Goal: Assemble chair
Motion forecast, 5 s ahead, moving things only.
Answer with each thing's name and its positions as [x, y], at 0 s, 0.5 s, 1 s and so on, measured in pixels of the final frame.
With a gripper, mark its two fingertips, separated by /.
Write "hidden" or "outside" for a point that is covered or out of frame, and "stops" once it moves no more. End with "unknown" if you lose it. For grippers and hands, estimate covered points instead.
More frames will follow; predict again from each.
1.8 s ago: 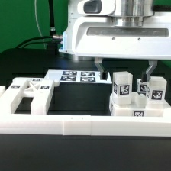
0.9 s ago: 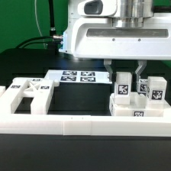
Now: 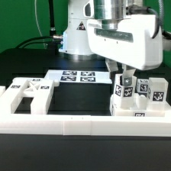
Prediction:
gripper: [117, 80]/[125, 83] [114, 80]/[127, 85] [110, 79]/[136, 85] [105, 83]/[138, 84] [107, 85]/[141, 84] [116, 85]/[131, 85] [114, 85]/[129, 85] [116, 85]/[129, 87] [118, 85]/[126, 88] [110, 84]/[136, 89] [109, 85]/[141, 88]

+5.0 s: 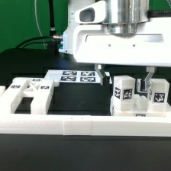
gripper: [109, 85]/[141, 88] [109, 87]/[143, 87] [107, 89]/[138, 86] [115, 88]/[129, 87] [117, 87]/[132, 88] [120, 86]/[130, 89] [118, 86]/[131, 90] [109, 86]/[140, 90] [105, 87]/[139, 89] [104, 88]/[136, 87] [109, 89]/[134, 87]

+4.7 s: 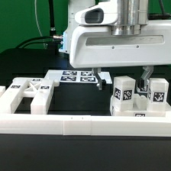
gripper: [106, 89]/[138, 87] [113, 89]/[130, 87] [114, 89]/[129, 88] [118, 88]/[131, 90] [120, 87]/[131, 90] [111, 85]/[136, 91] [107, 86]/[140, 89] [105, 84]/[137, 88] [105, 84]/[137, 88] [107, 87]/[140, 86] [109, 88]/[135, 85]

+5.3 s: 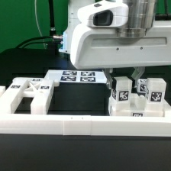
gripper: [115, 87]/[128, 86] [115, 86]/[130, 87] [119, 86]/[132, 89] [114, 84]/[137, 91] [107, 86]/[140, 90] [106, 88]/[139, 88] [109, 89]/[138, 86] [117, 89]/[130, 87] [116, 88]/[131, 88] [112, 87]/[129, 89] [106, 75]/[140, 78]

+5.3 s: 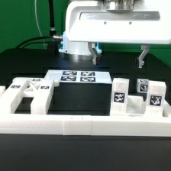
white chair leg: [120, 96] [120, 96] [120, 96] [120, 96] [120, 96] [118, 97] [114, 98] [108, 97] stops
white chair seat with leg: [136, 109] [136, 109] [136, 109] [136, 109] [136, 109] [133, 109] [127, 109] [124, 109] [122, 109] [120, 108] [120, 108]
gripper: [102, 65]/[135, 66] [102, 66]/[136, 68] [103, 78]/[134, 80] [102, 86]/[132, 88] [100, 99]/[130, 101] [105, 102]/[122, 104] [111, 100]/[116, 100] [113, 95]/[113, 95] [106, 98]/[113, 98] [93, 99]/[122, 102] [90, 94]/[121, 96]

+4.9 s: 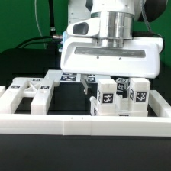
white chair leg: [107, 96] [106, 97] [106, 97] [107, 96] [107, 94] [103, 84] [96, 79] [88, 84] [78, 92] [77, 96] [77, 100]
white chair seat with leg: [120, 108] [121, 108] [122, 108] [122, 108] [122, 107] [118, 97] [112, 88] [105, 84] [96, 85] [96, 88] [98, 92]
gripper: [92, 95]/[123, 97] [82, 98]/[113, 101] [85, 103]/[115, 105] [88, 107]/[118, 109] [96, 106]/[111, 107] [88, 82]/[104, 82] [87, 83]/[102, 84] [82, 74]/[97, 75] [75, 70]/[89, 71] [70, 76]/[92, 77] [61, 79]/[88, 81]

